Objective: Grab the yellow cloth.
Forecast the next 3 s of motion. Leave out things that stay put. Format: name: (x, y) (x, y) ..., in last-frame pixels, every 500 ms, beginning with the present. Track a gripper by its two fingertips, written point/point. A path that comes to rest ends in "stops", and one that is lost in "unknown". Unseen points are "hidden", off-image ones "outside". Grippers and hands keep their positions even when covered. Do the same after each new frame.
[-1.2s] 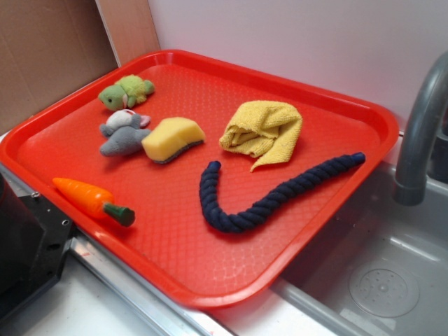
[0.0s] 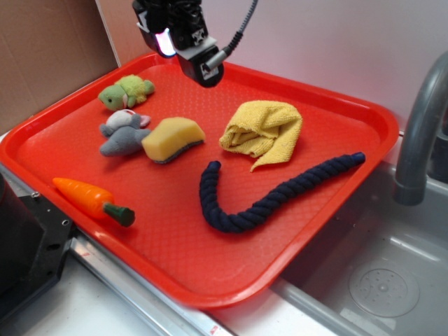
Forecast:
yellow cloth: (264, 132) (264, 132) (264, 133) (262, 133) (249, 128) (142, 75) (81, 43)
yellow sponge: (173, 140) (173, 140) (173, 140) (173, 140) (173, 140) (164, 135) (105, 167)
black robot gripper: (167, 57)/(208, 85) (180, 61)/(219, 91) (219, 94)/(253, 122) (252, 124)/(277, 148) (238, 118)/(252, 131) (121, 52)/(142, 61) (69, 16)/(92, 22)

